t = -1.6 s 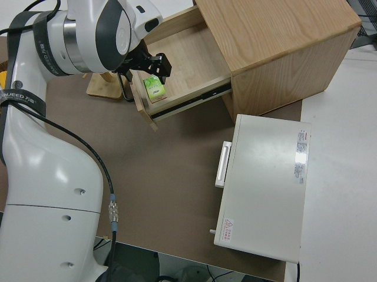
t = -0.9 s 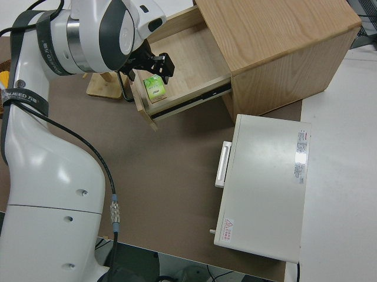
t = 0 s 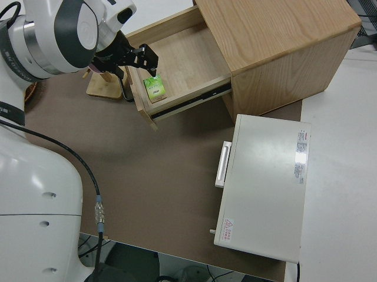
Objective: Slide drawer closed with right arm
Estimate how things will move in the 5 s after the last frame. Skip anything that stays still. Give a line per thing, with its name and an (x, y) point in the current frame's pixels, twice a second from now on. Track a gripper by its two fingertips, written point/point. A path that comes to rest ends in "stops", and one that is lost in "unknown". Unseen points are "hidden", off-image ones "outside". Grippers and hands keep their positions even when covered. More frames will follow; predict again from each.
black robot gripper: (154, 76)/(121, 78) (153, 76)/(120, 78) (152, 76)/(119, 77) (147, 76)/(118, 77) (135, 76)/(117, 76) (123, 76)/(115, 76) (110, 79)/(107, 79) (95, 86)/(93, 86) (92, 92)/(89, 92) (105, 96)/(102, 97) (118, 95)/(116, 97)

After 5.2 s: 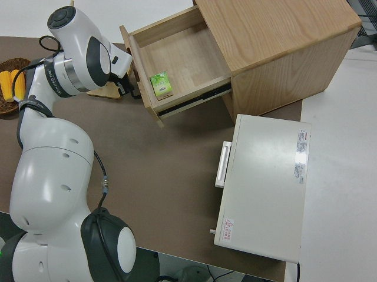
wooden drawer with black handle: (184, 65) (208, 55) (227, 47) (239, 42) (247, 39) (255, 36) stops
small green box: (161, 85) (186, 75) (206, 67) hidden hidden hidden hidden hidden hidden hidden hidden
black robot gripper: (124, 95)/(121, 96) (150, 87)/(148, 88) (172, 83)/(170, 84) (186, 80)/(184, 81) (195, 79)/(193, 80) (204, 78)/(201, 79) (204, 76)/(201, 77) (182, 76)/(179, 77) (165, 80)/(162, 81) (165, 88)/(161, 88) (172, 90)/(154, 90)

